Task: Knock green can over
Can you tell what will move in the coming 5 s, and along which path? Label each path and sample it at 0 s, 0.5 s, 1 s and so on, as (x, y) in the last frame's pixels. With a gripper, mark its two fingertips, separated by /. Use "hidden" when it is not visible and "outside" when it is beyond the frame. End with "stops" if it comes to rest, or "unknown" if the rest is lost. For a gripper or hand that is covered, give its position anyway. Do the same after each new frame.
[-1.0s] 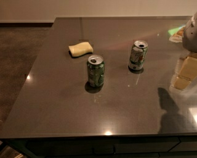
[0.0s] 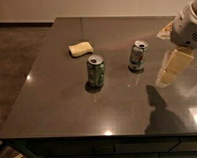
green soda can: (96, 71) (96, 71) (96, 71) (96, 71) (96, 71) (96, 71) (96, 71) (96, 70) (100, 65) (110, 62) (113, 64)
robot gripper: (161, 85)/(159, 36) (138, 83)/(139, 36) (117, 82)/(120, 38) (104, 82)/(110, 43) (96, 84)/(105, 47) (91, 85)/(102, 51) (89, 83)/(99, 54) (91, 74)/(98, 58) (95, 68)/(102, 53) (106, 66)/(109, 50) (110, 70)/(110, 52)

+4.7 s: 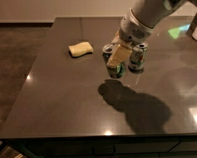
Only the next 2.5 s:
green soda can: (114, 61) (113, 66) (112, 70) (110, 75) (107, 78) (105, 80)
robot gripper: (110, 65)/(112, 49) (111, 72)/(110, 54) (111, 78)/(108, 59) (111, 84)/(105, 64) (107, 88)/(101, 69) (105, 91)/(99, 73)

